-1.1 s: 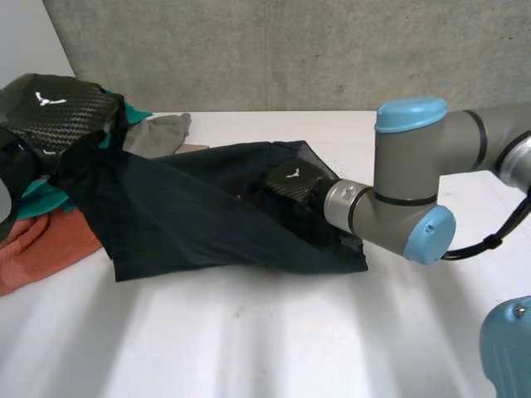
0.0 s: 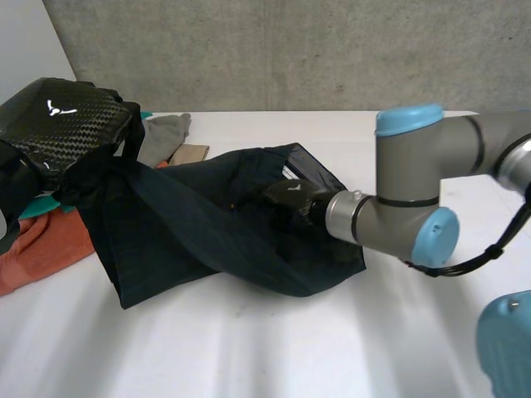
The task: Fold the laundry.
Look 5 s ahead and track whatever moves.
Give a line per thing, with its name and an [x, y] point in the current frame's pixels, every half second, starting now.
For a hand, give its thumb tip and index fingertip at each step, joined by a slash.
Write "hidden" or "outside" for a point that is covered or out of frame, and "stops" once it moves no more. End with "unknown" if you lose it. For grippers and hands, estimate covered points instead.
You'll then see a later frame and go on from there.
dark navy shorts: [217, 221] [225, 209] [153, 193] [105, 217] [149, 229] [208, 229] [268, 228] [281, 222] [272, 198] [260, 167] [262, 181]
left black robot hand: [112, 150]/[128, 161] [114, 149]/[127, 159] outside [119, 43]/[134, 50] [129, 74]/[144, 83] [146, 125]/[159, 139] [163, 176]/[174, 195] [154, 141]/[167, 165] [143, 87]/[161, 109] [121, 48]/[143, 62] outside
right black robot hand: [275, 231]/[252, 209] [324, 170]/[307, 156] outside [280, 260]/[260, 189] [288, 239]/[271, 174] [302, 204]/[289, 148] [317, 169]/[307, 122] [338, 212]/[326, 153] [334, 260]/[319, 236] [363, 163]/[350, 158] outside

